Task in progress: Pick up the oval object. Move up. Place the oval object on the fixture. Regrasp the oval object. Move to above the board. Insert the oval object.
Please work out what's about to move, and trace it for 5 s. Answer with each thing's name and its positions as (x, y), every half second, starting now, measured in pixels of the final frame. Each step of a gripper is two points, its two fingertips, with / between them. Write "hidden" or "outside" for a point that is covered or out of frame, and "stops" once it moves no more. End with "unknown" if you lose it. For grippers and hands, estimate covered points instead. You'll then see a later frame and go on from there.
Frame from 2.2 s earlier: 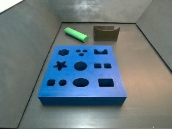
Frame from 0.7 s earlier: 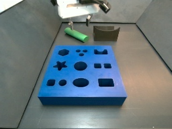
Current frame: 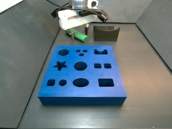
green oval peg: (77, 35) (76, 34) (75, 34) (74, 32) (73, 25) (73, 18) (73, 8) (74, 1) (80, 2) (87, 4) (93, 5)
gripper: (86, 34)/(74, 39) (80, 35)/(74, 37) (78, 36)/(73, 38) (78, 34)/(72, 36) (77, 28)/(72, 29) (77, 21)/(71, 22) (77, 11)/(70, 12) (77, 2)/(70, 3) (85, 6)/(77, 7) (92, 9)/(83, 9) (99, 8)/(91, 8)

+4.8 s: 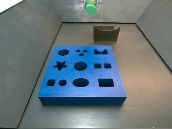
green oval peg: (91, 5) (97, 4) (103, 2) (108, 2) (108, 10) (107, 23) (107, 26) (105, 29) stops
gripper: (96, 10)/(87, 10) (103, 4)/(95, 5) (109, 3)/(100, 4) (114, 3)/(105, 4) (112, 14)/(104, 14) (111, 28)/(104, 27) (111, 29)/(104, 29) (117, 23)/(101, 22) (120, 10)/(102, 9) (113, 9)/(95, 8) (104, 9)/(86, 8)

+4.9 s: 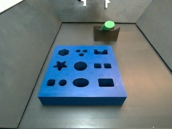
gripper: (106, 9)/(87, 8) (94, 23)/(76, 21) (92, 30)/(76, 24) (91, 31)/(79, 22) (90, 32)/(82, 19) (88, 31)/(85, 15) (84, 31)/(86, 14) (84, 31)/(85, 13) (85, 31)/(86, 13) (94, 31)/(94, 13) (100, 31)/(101, 13)

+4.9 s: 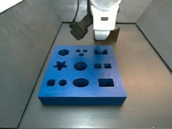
green oval peg: hidden hidden hidden hidden hidden hidden hidden hidden hidden (76, 3) (79, 5)
gripper: (99, 31)/(99, 13) (105, 31)/(105, 14) (108, 27)/(108, 19) (106, 14)/(106, 5) outside outside outside outside outside outside outside

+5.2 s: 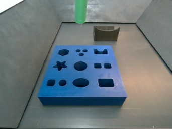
green oval peg: (81, 6) (80, 11) (78, 15) (77, 21) (77, 28) (81, 34) (85, 41) (86, 48) (85, 54) (80, 55) (81, 57)
gripper: outside outside outside outside (83, 12)/(75, 5) (82, 23)/(80, 15) (90, 31)/(89, 23) (88, 39)/(87, 31) (88, 51)/(88, 42) (78, 50)/(78, 41) (77, 54)/(78, 45)

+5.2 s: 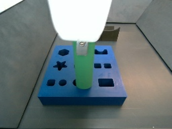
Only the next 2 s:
green oval peg: (84, 59) (77, 58) (77, 59) (78, 61) (80, 65)
gripper: (83, 54)/(83, 44) (76, 53)/(77, 43) (75, 53)/(77, 44) (80, 53)/(81, 44) (79, 62)/(80, 52)

